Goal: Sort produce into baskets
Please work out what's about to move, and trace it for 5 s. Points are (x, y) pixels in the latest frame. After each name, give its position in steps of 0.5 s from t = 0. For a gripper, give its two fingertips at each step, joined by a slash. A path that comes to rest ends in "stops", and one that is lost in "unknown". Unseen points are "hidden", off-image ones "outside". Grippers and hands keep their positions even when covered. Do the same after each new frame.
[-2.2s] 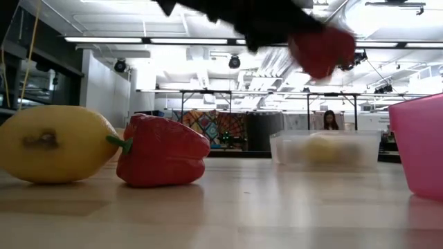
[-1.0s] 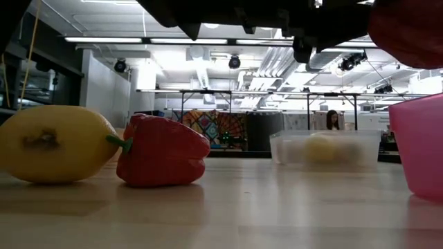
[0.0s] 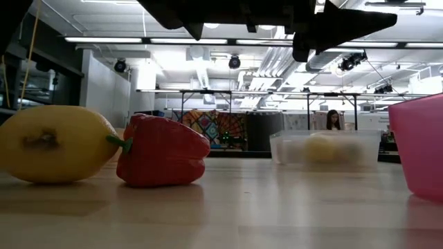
red bell pepper: (161, 151) (161, 151) (161, 151) (161, 151) (184, 128) (240, 71) (273, 37) hidden hidden hidden hidden
robot's left gripper: (397, 19)/outside (268, 82)/(266, 63) (162, 69)/(161, 43) (142, 30)/outside (140, 34)/(142, 4) (141, 33)/(141, 5) (141, 33)/(142, 7) (144, 26)/outside (146, 19)/outside (146, 13)/outside (147, 8)/outside
robot's right gripper: outside outside outside (183, 47)/(183, 79) (177, 157)/(166, 153) (217, 92)/(210, 101) (373, 18)/(337, 41) outside outside outside outside

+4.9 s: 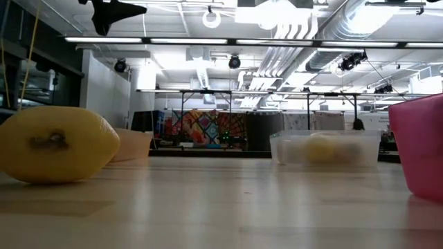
yellow lemon with dark spot: (56, 145) (56, 145) (56, 145) (67, 144) (110, 143) (125, 145) (132, 146) (135, 146) (135, 146) (136, 146) (153, 135)
robot's left gripper: (147, 10)/outside (132, 25)/outside (95, 77)/(54, 52) (81, 118)/(30, 97) (97, 157)/(63, 154) (119, 139)/(94, 124) (144, 130)/(134, 112) (157, 120)/(137, 93) (168, 107)/(141, 76) (163, 143)/(137, 128) (166, 154)/(165, 138)
robot's right gripper: outside outside/(418, 19) outside/(368, 33) (335, 2)/(360, 40) (341, 9)/(362, 42) (342, 10)/(363, 43) (341, 10)/(363, 43) (332, 14)/(356, 46) (337, 13)/(360, 47) (346, 24)/(367, 51) (348, 32)/(369, 53)

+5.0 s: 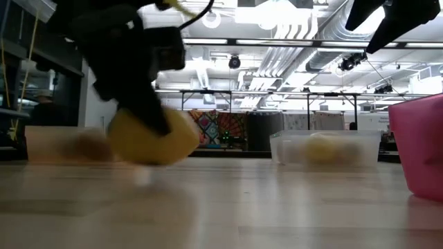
yellow lemon with dark spot: (153, 135) (260, 33) (294, 84) (281, 94) (298, 149) stops
robot's left gripper: (166, 154)/(165, 138) (263, 48)/(275, 27) (292, 92)/(311, 81) (278, 97)/(295, 88) (279, 90)/(300, 80) (266, 78)/(283, 62) (205, 20)/outside (146, 36)/outside (121, 40)/(120, 39) (118, 44)/(118, 43) (118, 44)/(118, 43)
robot's right gripper: (348, 32)/(369, 53) outside/(357, 17) outside/(345, 6) outside/(342, 7) outside/(339, 5) outside/(337, 5) outside/(335, 11) (315, 6)/(327, 19) (342, 32)/(342, 32) (343, 55)/(343, 55) (348, 34)/(348, 34)

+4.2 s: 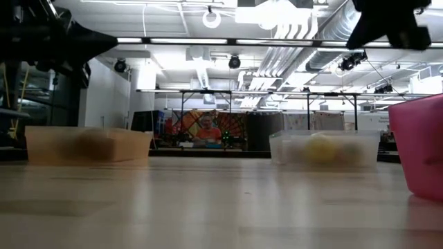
robot's right gripper: (349, 47)/(349, 47) (337, 36)/(337, 36) (349, 49)/(349, 49) (350, 66)/(350, 66) stops

